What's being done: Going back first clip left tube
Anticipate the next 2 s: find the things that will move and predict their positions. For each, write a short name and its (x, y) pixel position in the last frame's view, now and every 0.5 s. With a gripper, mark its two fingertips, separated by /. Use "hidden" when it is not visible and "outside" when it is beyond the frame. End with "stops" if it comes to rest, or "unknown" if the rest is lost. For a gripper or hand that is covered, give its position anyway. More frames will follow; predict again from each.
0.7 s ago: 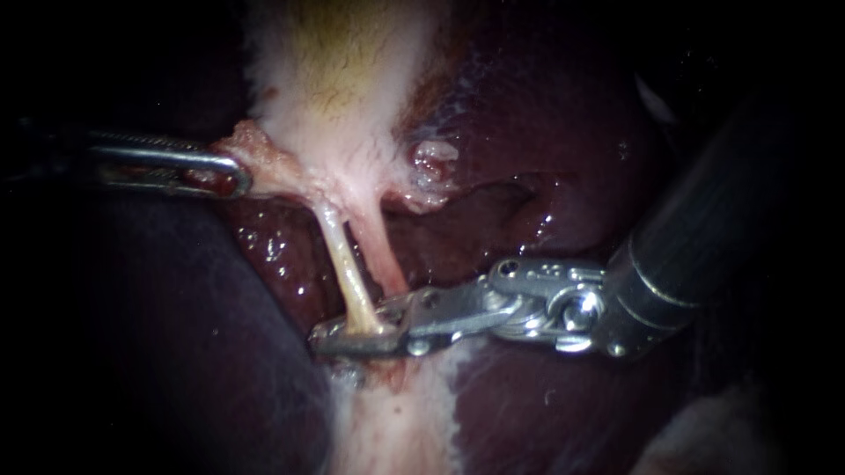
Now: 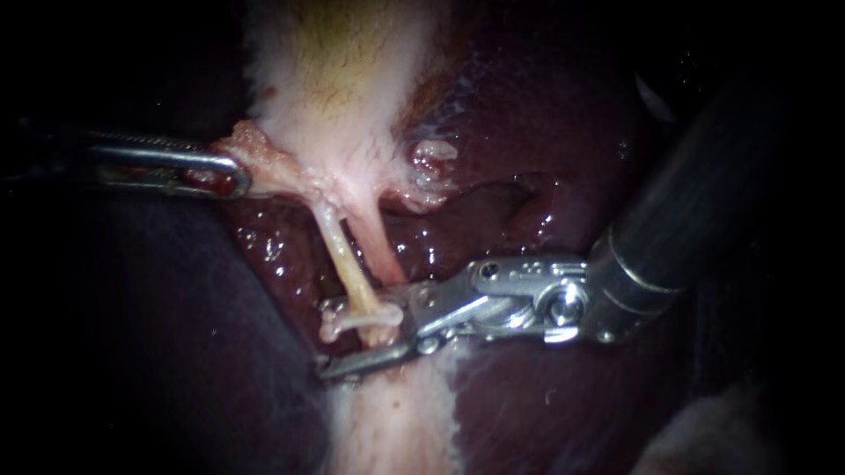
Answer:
right gripper: (325, 306)/(321, 371) (347, 265)/(338, 338) (432, 240)/(431, 316) (502, 219)/(507, 298) (507, 214)/(512, 297)

